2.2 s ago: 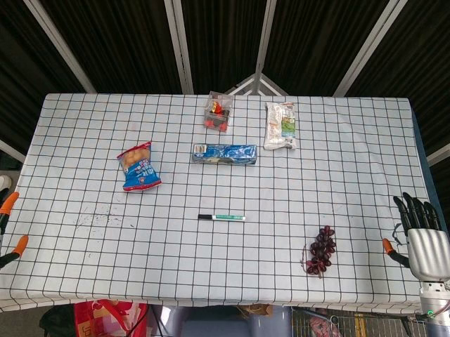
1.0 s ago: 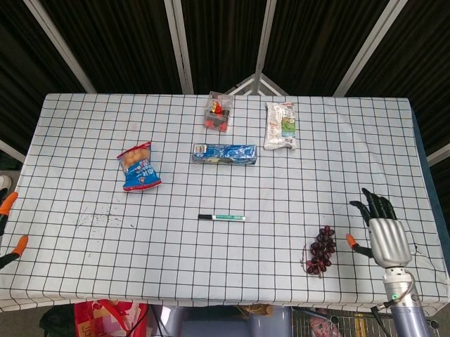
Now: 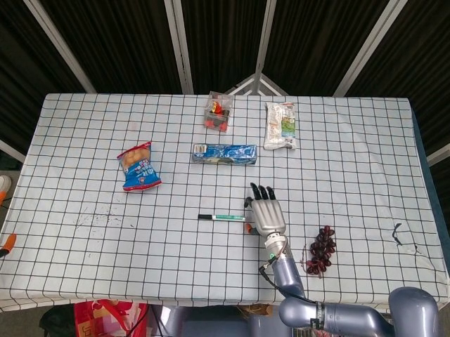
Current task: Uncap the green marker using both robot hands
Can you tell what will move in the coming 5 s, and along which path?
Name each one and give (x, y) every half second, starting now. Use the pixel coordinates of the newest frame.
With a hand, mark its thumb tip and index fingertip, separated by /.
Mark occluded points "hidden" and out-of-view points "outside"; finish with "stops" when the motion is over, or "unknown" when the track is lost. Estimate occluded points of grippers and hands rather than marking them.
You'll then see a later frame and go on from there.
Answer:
green and white marker: (226, 218) (226, 218) (226, 218) (226, 218) (226, 218) (224, 217) (222, 218) (218, 216) (204, 213) (185, 210) (181, 211)
black marker cap: (205, 217) (205, 217) (205, 217) (205, 217) (205, 215) (203, 212) (199, 214) (193, 213) (178, 210) (159, 208) (155, 209)
left robot hand: (14, 234)/(4, 192) (12, 234)/(1, 192) (11, 234)/(1, 192) (13, 234)/(4, 192) (16, 234)/(7, 192) (17, 234)/(8, 192) (30, 231)/(22, 190) (62, 226)/(59, 185) (94, 223)/(97, 186) (125, 220)/(133, 190) (140, 217)/(146, 196)
right robot hand: (247, 225)/(245, 206) (241, 224)/(240, 209) (236, 224)/(236, 212) (235, 223)/(236, 213) (234, 223)/(235, 215) (231, 223)/(233, 216) (230, 225)/(231, 217) (226, 223)/(228, 215) (213, 219)/(214, 210) (194, 216)/(195, 207) (191, 217)/(192, 209)

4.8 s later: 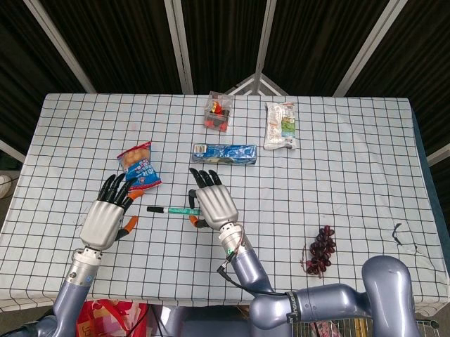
green and white marker: (181, 211) (181, 212) (184, 211) (186, 211) (185, 211) (185, 211) (184, 212) (183, 214) (186, 212) (203, 205) (216, 209)
black marker cap: (155, 209) (155, 210) (157, 211) (159, 209) (159, 209) (159, 209) (158, 209) (157, 209) (151, 209) (140, 207) (141, 198)
left robot hand: (136, 217)/(143, 192) (146, 218)/(152, 201) (152, 217)/(155, 206) (152, 215)/(155, 207) (152, 213)/(156, 202) (155, 213)/(158, 204) (156, 213)/(158, 205) (156, 213)/(158, 206) (150, 212)/(150, 206) (137, 212)/(139, 202) (134, 213)/(139, 185)
right robot hand: (191, 216)/(192, 209) (190, 218)/(191, 209) (193, 216)/(195, 209) (195, 216)/(196, 209) (194, 216)/(195, 209) (193, 216)/(195, 209) (193, 217)/(194, 210) (191, 220)/(193, 212) (195, 218)/(197, 210) (213, 209)/(216, 198) (236, 207)/(239, 176)

